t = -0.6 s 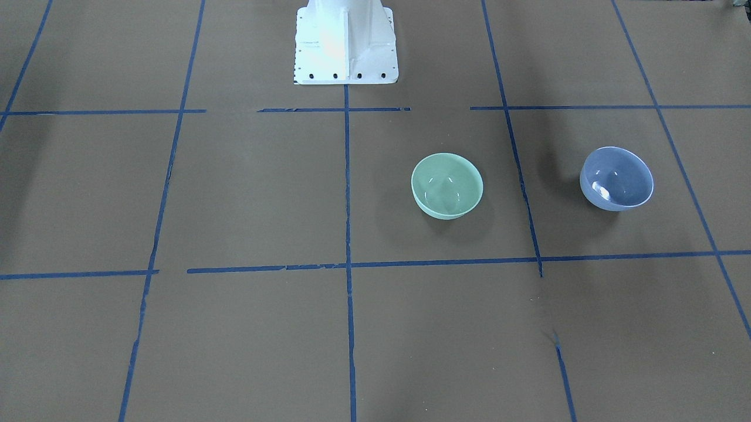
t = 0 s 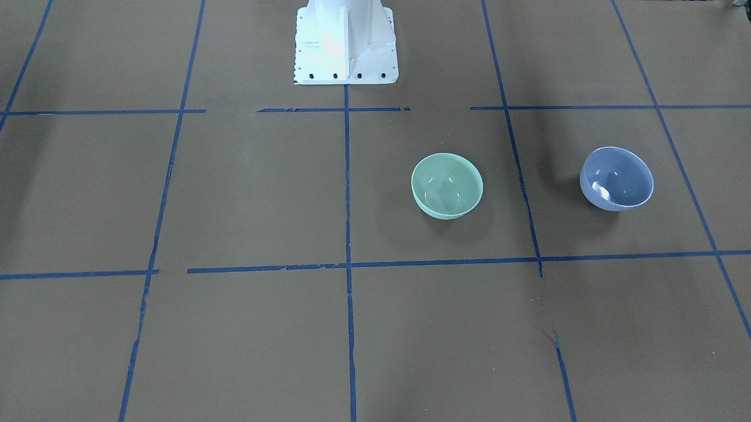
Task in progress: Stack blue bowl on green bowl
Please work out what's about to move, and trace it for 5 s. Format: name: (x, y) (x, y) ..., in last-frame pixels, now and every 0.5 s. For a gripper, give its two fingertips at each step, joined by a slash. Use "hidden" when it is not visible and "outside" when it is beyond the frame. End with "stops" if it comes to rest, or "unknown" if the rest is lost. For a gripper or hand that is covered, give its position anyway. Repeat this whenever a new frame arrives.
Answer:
blue bowl: (616, 178) (616, 178) (616, 178) (616, 178) (616, 178) (623, 153) (631, 123) (570, 116) (498, 113) (460, 142) (455, 153)
robot's left gripper: outside outside (723, 151)/(684, 150) (666, 167)/(632, 167) (651, 171)/(624, 171) (633, 165)/(631, 165) (656, 129)/(654, 128) (653, 103)/(651, 103) (529, 110)/(526, 110) (484, 149)/(482, 149) (480, 159)/(478, 160)

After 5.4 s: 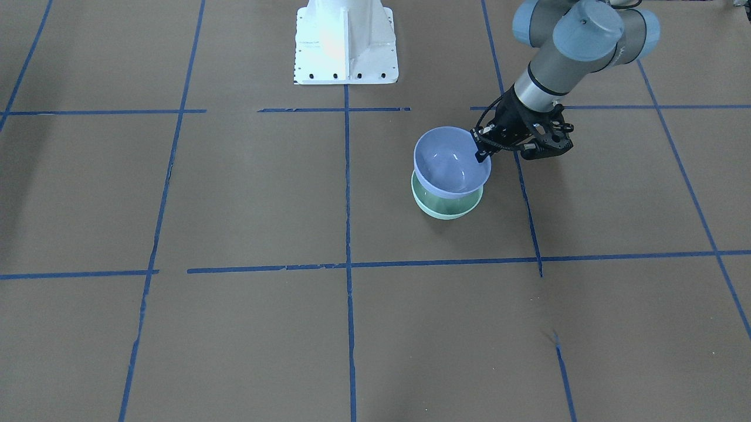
blue bowl: (452, 163) (453, 164) (451, 172) (450, 180) stops
robot's left gripper: (479, 159)/(478, 159) (479, 159)/(478, 160) (482, 161)/(476, 162) (502, 157)/(466, 161) (570, 172)/(526, 168) (711, 173)/(656, 167) outside outside outside stops

